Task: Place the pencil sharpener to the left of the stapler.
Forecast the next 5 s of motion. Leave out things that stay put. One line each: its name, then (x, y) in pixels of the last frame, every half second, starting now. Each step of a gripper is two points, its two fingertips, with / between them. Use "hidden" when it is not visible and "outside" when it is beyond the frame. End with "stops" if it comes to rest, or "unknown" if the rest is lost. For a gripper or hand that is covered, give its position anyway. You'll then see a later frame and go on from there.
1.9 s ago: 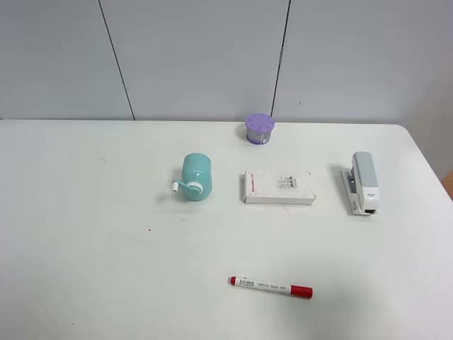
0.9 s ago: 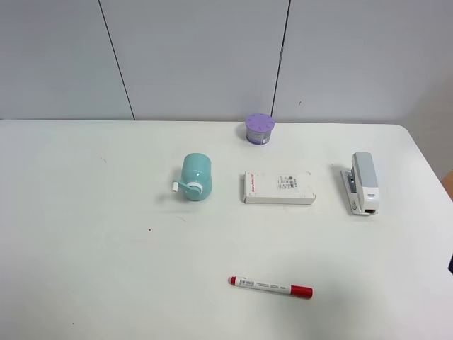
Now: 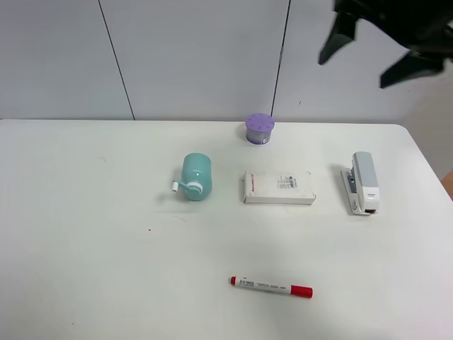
teal pencil sharpener: (196, 177) (196, 177) (196, 177) (196, 177) (196, 177) (197, 173) (202, 154) (206, 136) (222, 123) (293, 145) (335, 175)
black robot gripper: (321, 64)/(382, 87) (186, 111)/(238, 125) (167, 149)/(218, 158) (168, 163)/(218, 171) (175, 173)/(222, 177) (178, 176)/(221, 178) (183, 158)/(224, 161) (188, 141)/(227, 143) (203, 130)/(242, 132) (275, 151)/(315, 152) (317, 182)/(358, 182)

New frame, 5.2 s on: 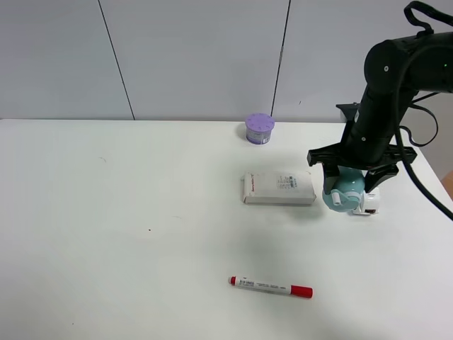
teal pencil sharpener: (344, 186) (347, 174) (337, 178) (340, 176) (338, 180) (335, 183) stops
black robot gripper: (326, 193)/(367, 192) (330, 180)/(368, 182) (320, 184)/(356, 186) (324, 183)/(360, 186) (321, 186)/(357, 190) (319, 190)/(354, 193) (318, 191)/(352, 195) (318, 191)/(353, 195) (317, 193)/(353, 197) (315, 194)/(360, 199) (318, 185)/(366, 192)

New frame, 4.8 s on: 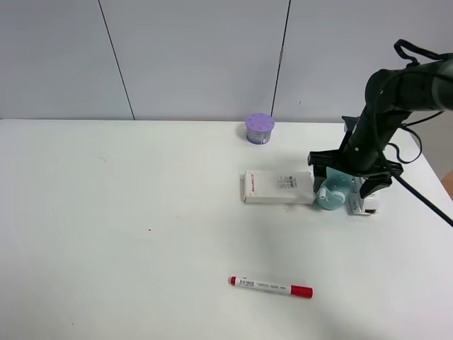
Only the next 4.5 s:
black robot gripper: (316, 192)/(362, 198) (324, 174)/(374, 182) (376, 144)/(431, 155) (424, 83)/(449, 102) outside outside outside outside outside outside

